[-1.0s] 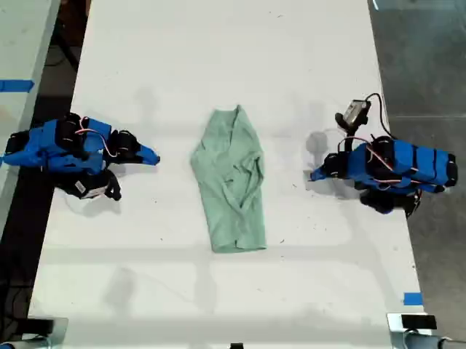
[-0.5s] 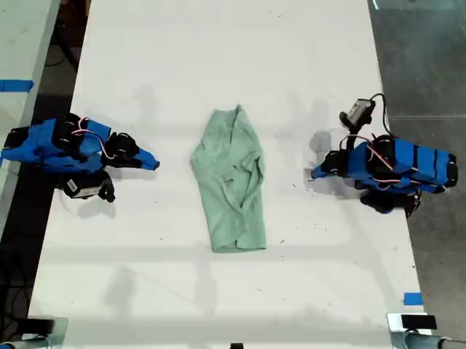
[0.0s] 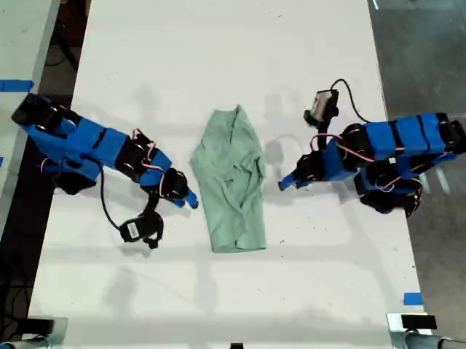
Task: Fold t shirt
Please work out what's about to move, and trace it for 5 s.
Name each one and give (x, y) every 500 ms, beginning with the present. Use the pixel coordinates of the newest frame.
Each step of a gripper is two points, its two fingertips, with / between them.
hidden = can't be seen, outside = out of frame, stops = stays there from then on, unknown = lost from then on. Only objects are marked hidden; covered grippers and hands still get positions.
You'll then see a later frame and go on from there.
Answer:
green t-shirt: (231, 180) (231, 180) (231, 180) (231, 180) (230, 176) (230, 167) (230, 157) (232, 154) stops
robot's left gripper: (189, 207)/(194, 207) (214, 234)/(223, 237) (217, 242)/(218, 242) (217, 241)/(217, 241) (214, 241)/(215, 241) (211, 230)/(212, 230) (208, 146)/(208, 146) (198, 135)/(211, 134) (179, 95)/(185, 91) (142, 135)/(142, 135) (154, 176)/(154, 176)
robot's right gripper: (295, 186)/(285, 185) (279, 208)/(261, 210) (272, 221)/(255, 224) (272, 232)/(255, 236) (265, 237)/(263, 237) (249, 216)/(248, 216) (253, 144)/(252, 143) (267, 133)/(248, 128) (286, 115)/(268, 110) (320, 148)/(320, 148) (315, 179)/(315, 179)

